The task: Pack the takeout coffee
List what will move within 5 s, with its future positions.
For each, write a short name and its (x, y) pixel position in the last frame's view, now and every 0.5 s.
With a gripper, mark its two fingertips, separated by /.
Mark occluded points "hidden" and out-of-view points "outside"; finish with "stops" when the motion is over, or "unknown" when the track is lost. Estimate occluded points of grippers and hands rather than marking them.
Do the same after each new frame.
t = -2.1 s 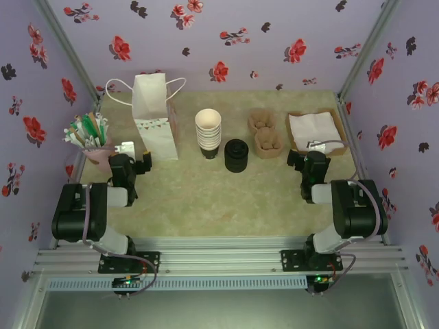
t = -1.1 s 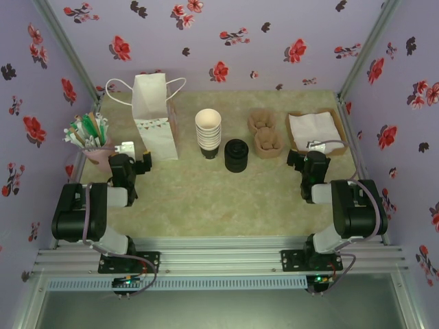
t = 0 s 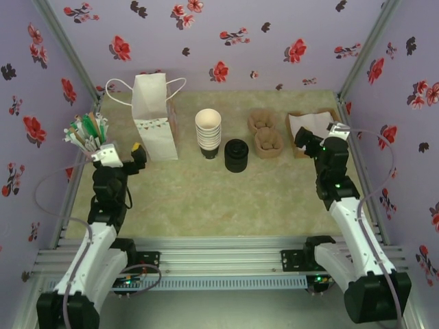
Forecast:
robot's left gripper: (110, 149)/(136, 144) (137, 163)/(155, 154) (153, 165)/(164, 151) (179, 157)/(189, 150) (184, 145)/(191, 141) (185, 147)/(194, 143) (188, 144)/(197, 141) (188, 138)/(194, 133) stops
robot's right gripper: (306, 129)/(330, 139) (296, 138)/(319, 150) (266, 137)/(284, 144) (233, 119)/(251, 120) (219, 110)/(231, 110) (217, 117)/(226, 116) (218, 117)/(224, 116) (218, 118)/(223, 118) (220, 117)/(221, 117) (219, 116)/(220, 116) (220, 110)/(220, 110)

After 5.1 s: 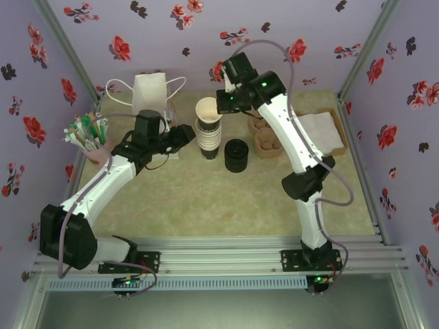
black paper cup with white inside: (209, 117) (217, 140) (224, 163) (229, 182) (223, 188) (217, 193) stops
robot's left gripper: (189, 139)/(195, 133) (183, 140)/(197, 130) (176, 154)/(193, 150) (177, 174)/(196, 171) (180, 174)/(199, 169) (182, 175)/(201, 170) (180, 169)/(199, 166) (184, 169)/(204, 169) (192, 165)/(212, 163) (194, 166)/(208, 161) (195, 168)/(208, 163)
robot's right gripper: (221, 107)/(222, 107) (235, 99)/(235, 99) (249, 147)/(249, 147) (241, 176)/(241, 176) (228, 182)/(228, 182) (225, 184)/(233, 183) (227, 174)/(253, 168) (253, 159)/(281, 158) (235, 149)/(261, 147) (224, 145)/(247, 141) (227, 148)/(248, 145)

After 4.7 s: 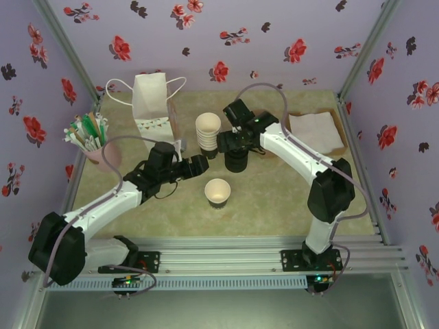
black plastic lid: (237, 149) (237, 149) (237, 149) (237, 149) (237, 149) (237, 149) (237, 152) (236, 159) (225, 180) (220, 187) (219, 189)
robot's left gripper: (195, 167)/(208, 162) (195, 167)/(208, 163) (195, 169)/(207, 164) (195, 169)/(207, 164) (195, 169)/(207, 164) (195, 169)/(207, 164) (192, 169)/(207, 163) (181, 171)/(197, 166) (173, 177)/(188, 175) (171, 180)/(188, 177) (172, 181)/(188, 177)
robot's right gripper: (224, 146)/(247, 143) (227, 148)/(248, 145) (228, 149)/(247, 146) (228, 150)/(247, 147) (229, 150)/(246, 148) (229, 149)/(247, 147) (231, 145)/(249, 143) (230, 163)/(249, 160) (218, 182)/(236, 176) (214, 191)/(232, 183) (211, 192)/(229, 185)

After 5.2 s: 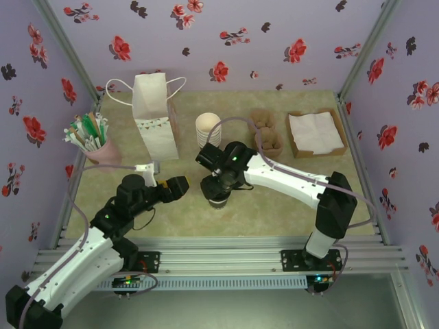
robot's right gripper: (210, 192)/(228, 184) (210, 193)/(227, 185) (209, 194)/(227, 186) (209, 194)/(226, 186) (209, 195)/(226, 187) (210, 195)/(227, 187) (210, 196)/(227, 188) (210, 197)/(227, 188) (210, 197)/(227, 188) (210, 198)/(226, 188) (211, 202)/(231, 189)

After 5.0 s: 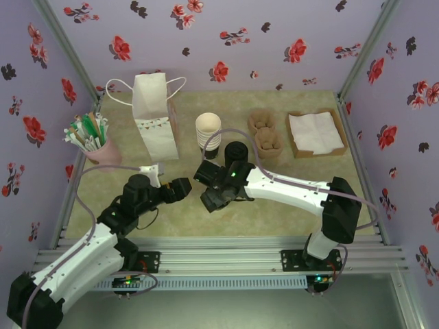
robot's left gripper: (174, 184)/(190, 180) (174, 185)/(191, 181) (182, 180)/(194, 178) (194, 182)/(199, 182) (194, 185)/(199, 184) (194, 185)/(199, 184) (192, 183)/(199, 182) (198, 180)/(206, 180) (200, 183)/(207, 183) stops
robot's right gripper: (212, 202)/(231, 189) (210, 200)/(231, 187) (220, 195)/(235, 189) (237, 193)/(241, 193) (234, 191)/(237, 191) (229, 183)/(234, 183) (232, 178)/(232, 178) (230, 190)/(231, 190) (225, 191)/(226, 191) stops

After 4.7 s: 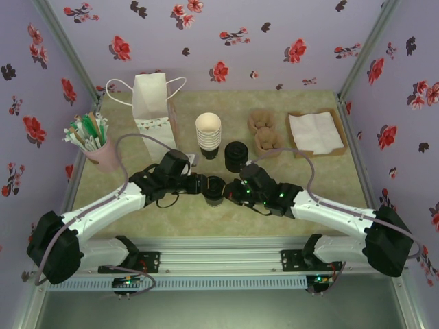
robot's left gripper: (200, 183)/(207, 183) (200, 183)/(207, 183) (200, 182)/(207, 182) (200, 182)/(207, 182) (200, 183)/(207, 183) (199, 183)/(207, 183) (197, 183)/(207, 184) (182, 169)/(203, 170) (155, 169)/(178, 171) (163, 170)/(187, 172) (162, 177)/(183, 172)
robot's right gripper: (224, 192)/(224, 192) (223, 193)/(223, 193) (221, 194)/(222, 194) (222, 193)/(222, 193) (219, 196)/(219, 196) (215, 197)/(215, 197) (216, 192)/(216, 192) (222, 178)/(238, 178) (244, 165)/(272, 165) (236, 157)/(263, 157) (211, 175)/(237, 170)

